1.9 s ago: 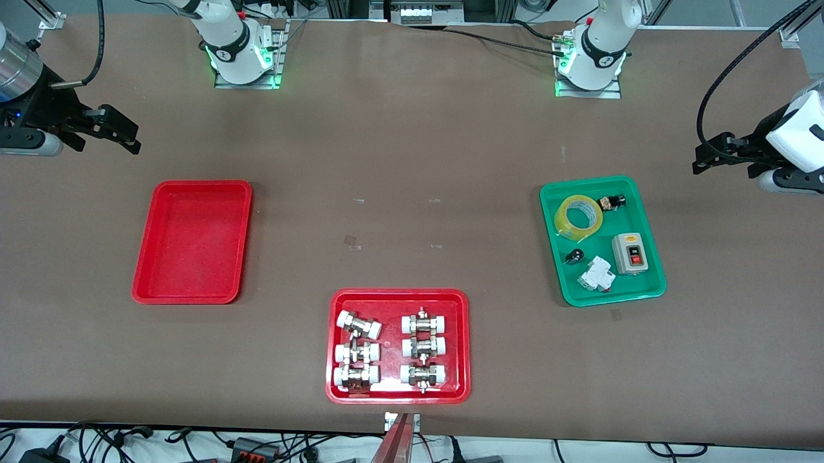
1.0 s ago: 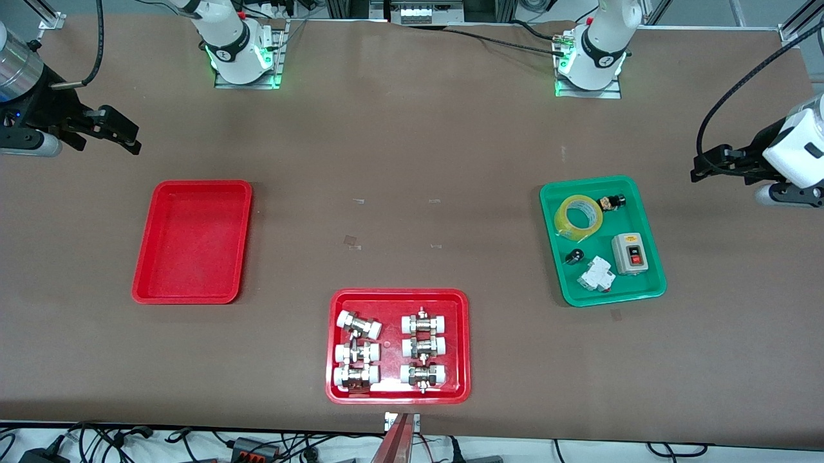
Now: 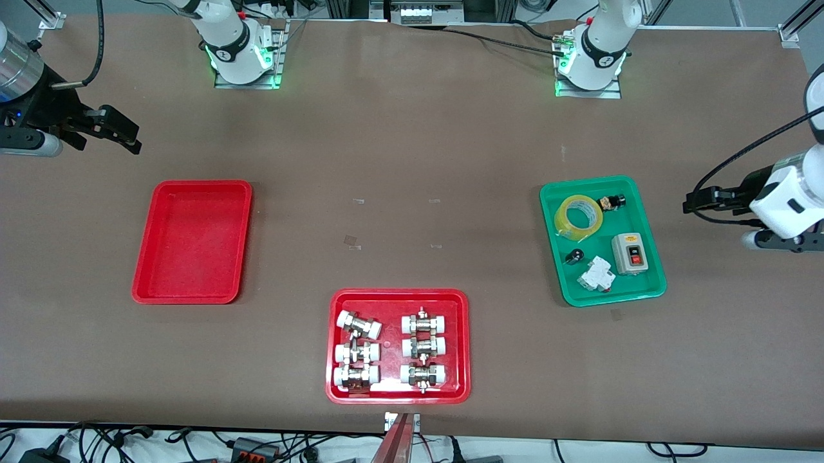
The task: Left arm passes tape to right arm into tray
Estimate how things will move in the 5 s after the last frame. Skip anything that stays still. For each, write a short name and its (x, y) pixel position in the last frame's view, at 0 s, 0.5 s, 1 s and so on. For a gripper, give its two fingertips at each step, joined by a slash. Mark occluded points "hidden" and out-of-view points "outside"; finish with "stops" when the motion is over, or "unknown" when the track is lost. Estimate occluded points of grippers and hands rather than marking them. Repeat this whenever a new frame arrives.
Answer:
yellow tape roll: (578, 217) (578, 217) (578, 217) (578, 217) (578, 217) (578, 217) (578, 214) (577, 201) (498, 188) (402, 217) (358, 230)
robot's left gripper: (685, 209)/(731, 211) (639, 239)/(677, 240) (593, 224)/(628, 222) (587, 215)/(620, 211) (581, 212)/(613, 207) (581, 211)/(604, 205) (587, 209)/(595, 207) (613, 184)/(623, 182) (532, 171)/(542, 172) (401, 219)/(410, 216) (367, 217)/(375, 214)
robot's right gripper: (85, 146)/(136, 150) (86, 146)/(136, 150) (86, 146)/(136, 150) (86, 146)/(136, 150) (86, 146)/(136, 150) (86, 145)/(137, 149) (86, 145)/(137, 149) (86, 145)/(137, 149) (88, 144)/(139, 148) (116, 147)/(160, 147) (157, 163)/(190, 154)

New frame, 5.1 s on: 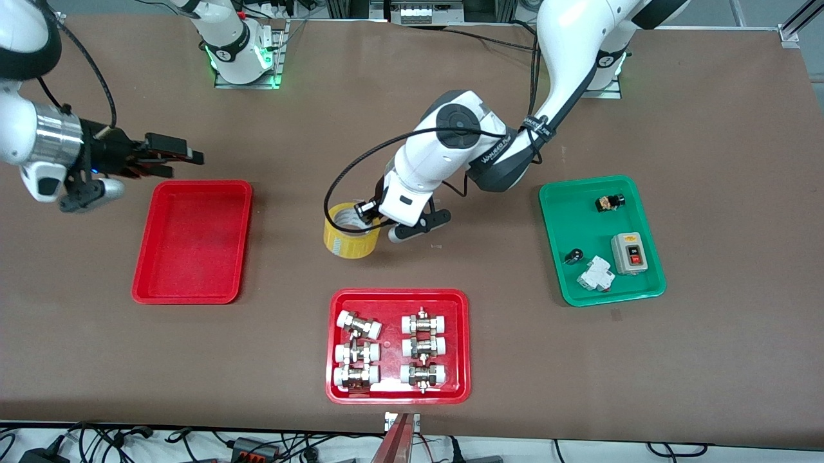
yellow tape roll: (352, 230) (336, 234) (326, 224) (325, 223) (327, 224) (320, 225) (288, 227) (255, 228) (204, 218) (193, 222) (187, 233)
robot's left gripper: (364, 221)/(372, 218) (349, 229)/(356, 226) (339, 217)/(347, 217) (338, 219)/(346, 219) (340, 222)/(348, 222) (339, 224)/(350, 225) (430, 266)/(464, 259) (596, 218)/(639, 208) (640, 215)/(688, 203) (637, 198)/(686, 190) (671, 192)/(718, 186)
robot's right gripper: (172, 172)/(201, 160) (224, 218)/(239, 196) (269, 246)/(287, 224) (297, 250)/(317, 226) (313, 246)/(325, 232) (313, 246)/(324, 233) (306, 249)/(318, 236) (237, 246)/(247, 234) (191, 235)/(196, 224) (179, 238)/(188, 222) (165, 257)/(183, 232)

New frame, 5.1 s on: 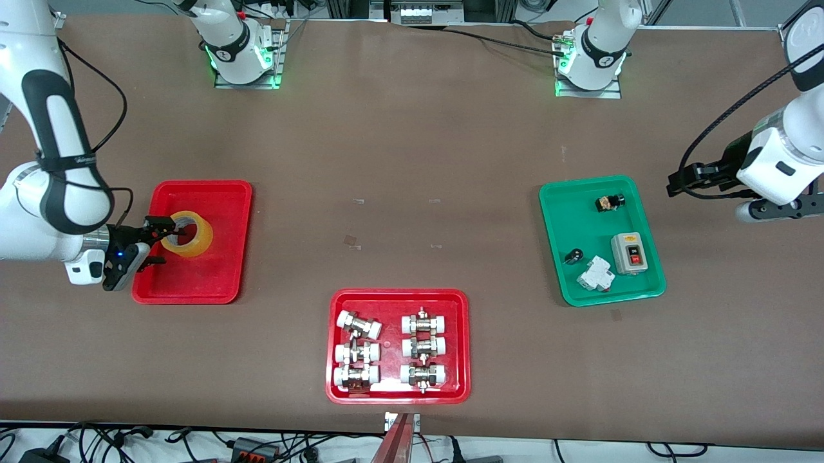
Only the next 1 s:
robot's right gripper: (164, 259)/(183, 233) (155, 265)/(183, 236) (137, 214)/(179, 197)

